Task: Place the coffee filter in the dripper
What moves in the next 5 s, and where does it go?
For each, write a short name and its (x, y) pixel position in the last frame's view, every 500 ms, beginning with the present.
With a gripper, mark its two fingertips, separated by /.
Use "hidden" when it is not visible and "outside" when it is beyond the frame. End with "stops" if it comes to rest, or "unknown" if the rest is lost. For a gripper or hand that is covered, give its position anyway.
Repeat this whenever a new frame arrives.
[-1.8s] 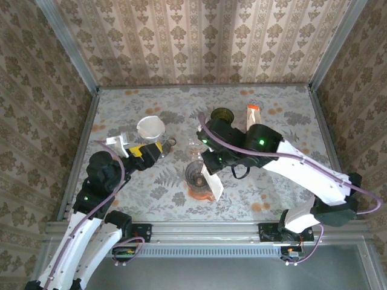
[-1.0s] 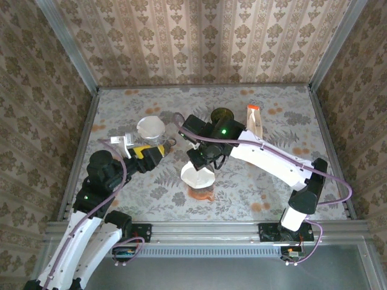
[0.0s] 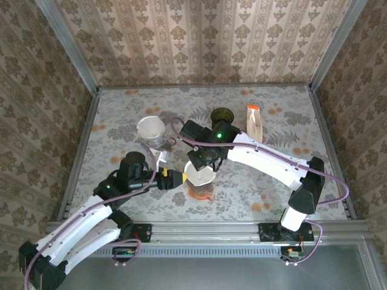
robot's right gripper: (201, 158)/(201, 158) (201, 159)/(202, 159) (201, 160)/(203, 160) (199, 159)/(212, 153) (206, 170)/(221, 163) (208, 165)/(224, 158) (200, 171)/(216, 164) (201, 174)/(216, 167) stops

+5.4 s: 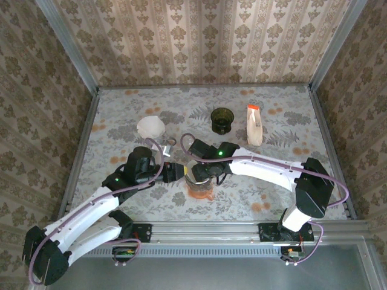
robot's left gripper: (183, 169)/(187, 169) (183, 170)/(187, 170) (183, 170)/(187, 170) (183, 170)/(187, 170) (182, 169)/(188, 170) (176, 163)/(186, 164) (159, 159)/(173, 162) (156, 167)/(170, 167) (154, 168)/(167, 166) stops
robot's right gripper: (200, 174)/(215, 167) (202, 167)/(218, 161) (211, 169)/(225, 164) (210, 169)/(225, 164) (211, 164)/(228, 159) (217, 165)/(234, 160) (230, 179)/(246, 175) (226, 170)/(238, 170) (210, 161)/(221, 159) (203, 154)/(213, 152) (204, 155)/(208, 154)

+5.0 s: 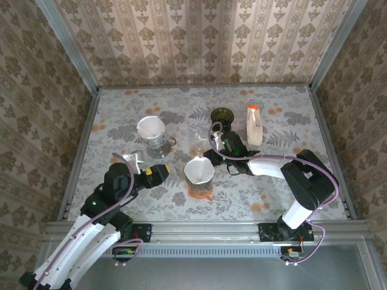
white paper coffee filter: (199, 170) (199, 170) (199, 170) (199, 170) (199, 170) (199, 170) (199, 170) (201, 169) (203, 166) (203, 160) (199, 152)
smoky grey dripper: (199, 176) (199, 176) (199, 176) (199, 176) (199, 176) (199, 176) (199, 176) (201, 174) (203, 171) (203, 165) (199, 158)
orange glass server: (200, 188) (200, 188) (200, 188) (200, 188) (200, 188) (200, 188) (200, 188) (202, 187) (203, 183) (204, 178) (201, 170)
clear glass server: (198, 144) (225, 148) (246, 161) (252, 165) stops
robot's left gripper: (155, 171)/(168, 167) (158, 174)/(170, 171) (162, 178)/(173, 174) (162, 177)/(173, 173) (162, 177)/(173, 173) (168, 188)/(174, 186) (180, 196)/(185, 194) (190, 194)/(193, 193) (190, 192)/(193, 190) (192, 186)/(195, 184) (192, 181)/(194, 179)
robot's right gripper: (204, 155)/(208, 154) (221, 159)/(224, 158) (243, 174)/(248, 175) (245, 178)/(259, 181) (245, 177)/(258, 177) (225, 201)/(235, 195) (214, 202)/(223, 195) (211, 201)/(218, 196) (210, 196)/(216, 191) (209, 189)/(215, 186) (206, 180)/(212, 177)

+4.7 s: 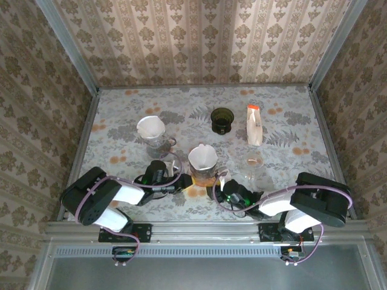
white paper coffee filter: (203, 157) (197, 148) (192, 139) (189, 134) stops
smoky grey dripper: (203, 163) (197, 154) (192, 145) (189, 140) stops
orange glass server: (204, 176) (199, 167) (195, 159) (192, 153) stops
clear glass server: (253, 165) (253, 165) (253, 165) (253, 165) (253, 165) hidden hidden hidden (218, 188) (215, 189) (211, 191)
robot's left gripper: (192, 184)/(195, 182) (190, 179)/(193, 177) (180, 183)/(184, 180) (175, 187)/(182, 183) (173, 185)/(183, 180) (173, 183)/(185, 178) (173, 181)/(184, 178) (171, 181)/(183, 178) (168, 178)/(179, 175) stops
robot's right gripper: (207, 186)/(213, 183) (204, 175)/(210, 173) (200, 165)/(206, 164) (198, 162)/(207, 161) (208, 166)/(221, 164) (245, 168)/(261, 170) (247, 172)/(259, 174) (251, 176)/(255, 177) (227, 195)/(230, 193) (216, 201)/(222, 195) (220, 169)/(235, 164)

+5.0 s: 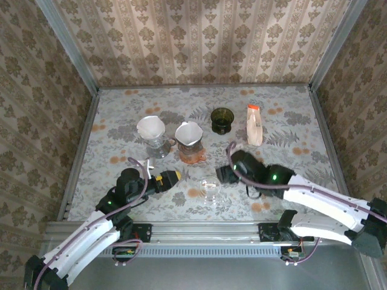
dark green dripper: (222, 120) (222, 120) (222, 120) (221, 119) (224, 121) (224, 140) (216, 167) (213, 173) (209, 180) stops
robot's right gripper: (219, 170)/(234, 165) (219, 142)/(232, 142) (218, 132)/(230, 132) (218, 127)/(224, 127) (223, 129)/(225, 129) (230, 148)/(234, 147) (221, 191)/(223, 188) (219, 192)/(222, 190) (215, 196)/(223, 189) (219, 182)/(235, 173) (234, 149)/(247, 147)

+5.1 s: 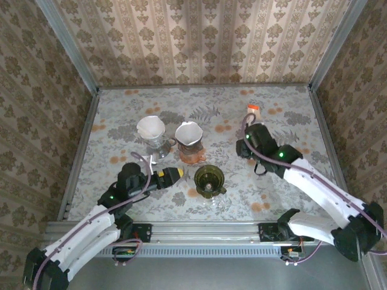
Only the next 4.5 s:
white paper coffee filter: hidden hidden hidden hidden hidden (245, 147) (231, 166) (220, 179) (215, 179) (213, 178)
robot's right gripper: (241, 144)/(252, 144) (252, 125)/(258, 126) (253, 124)/(259, 124) (254, 126)/(256, 126) (260, 122)/(260, 122) (250, 151)/(251, 151) (232, 172)/(232, 172) (223, 170)/(223, 170) (219, 169)/(220, 169) (218, 169)/(218, 169)

